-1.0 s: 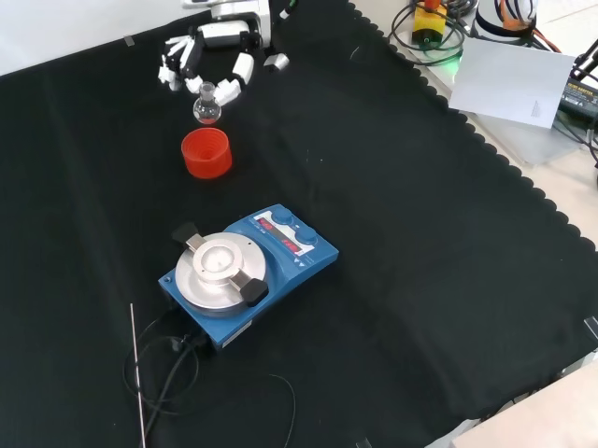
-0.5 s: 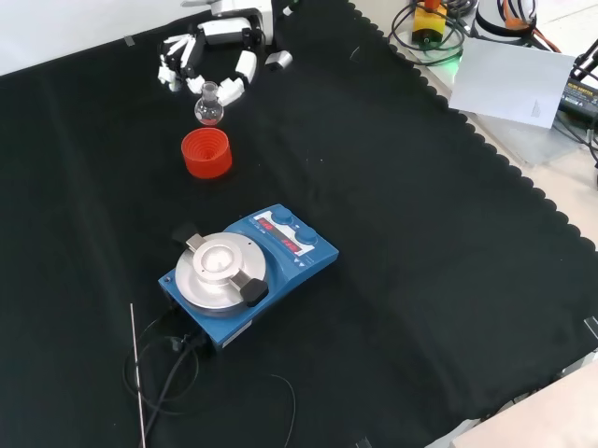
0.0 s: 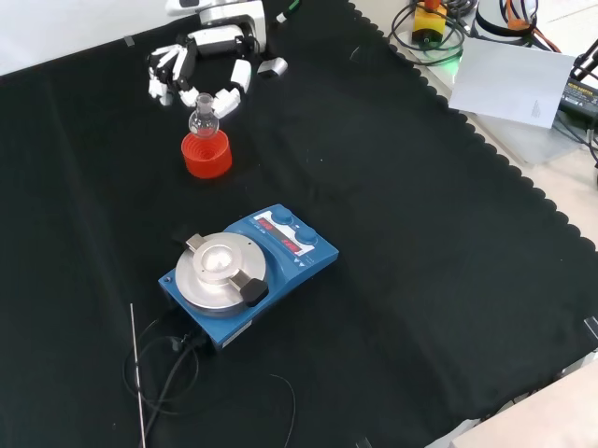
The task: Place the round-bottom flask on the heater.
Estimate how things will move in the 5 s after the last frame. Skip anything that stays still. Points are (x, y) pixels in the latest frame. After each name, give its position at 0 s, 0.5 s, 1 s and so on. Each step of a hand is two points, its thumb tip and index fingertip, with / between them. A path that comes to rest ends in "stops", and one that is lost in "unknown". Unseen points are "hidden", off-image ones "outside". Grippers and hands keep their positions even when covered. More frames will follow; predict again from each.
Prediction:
clear round-bottom glass flask: (204, 119) (202, 139) (201, 166) (203, 191) (210, 213) (214, 228) (216, 239) (217, 245) (218, 250) stops
white five-fingered robot hand: (217, 111)/(193, 102) (216, 130)/(191, 123) (215, 157)/(188, 151) (217, 181)/(190, 177) (224, 202)/(196, 200) (227, 217)/(200, 216) (229, 227)/(201, 227) (231, 233)/(203, 233) (233, 238)/(206, 238) (226, 236)/(197, 241) (227, 231)/(178, 239)

